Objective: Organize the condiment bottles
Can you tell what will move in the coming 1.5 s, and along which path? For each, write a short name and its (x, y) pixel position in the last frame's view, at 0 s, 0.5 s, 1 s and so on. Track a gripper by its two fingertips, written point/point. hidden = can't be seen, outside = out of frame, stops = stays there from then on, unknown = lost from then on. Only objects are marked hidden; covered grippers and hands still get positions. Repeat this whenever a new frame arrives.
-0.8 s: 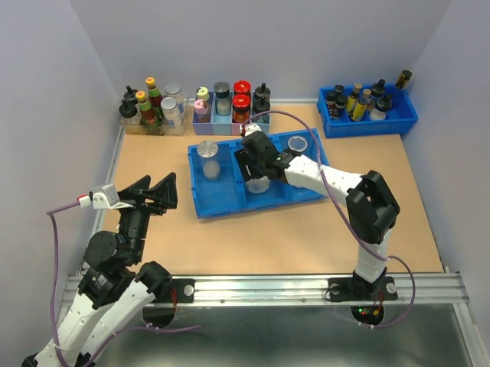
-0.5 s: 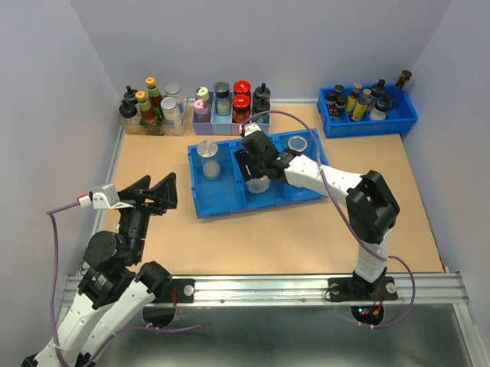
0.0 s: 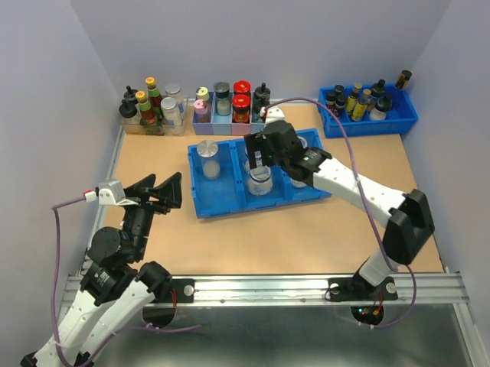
robot's left gripper: (154, 174)/(179, 172) (181, 168)/(206, 171) (202, 158)/(226, 162) (199, 156)/(223, 161)
robot's right gripper: (250, 155)/(276, 147) (293, 190)/(316, 185) (320, 204)/(337, 200) (324, 204)/(341, 202)

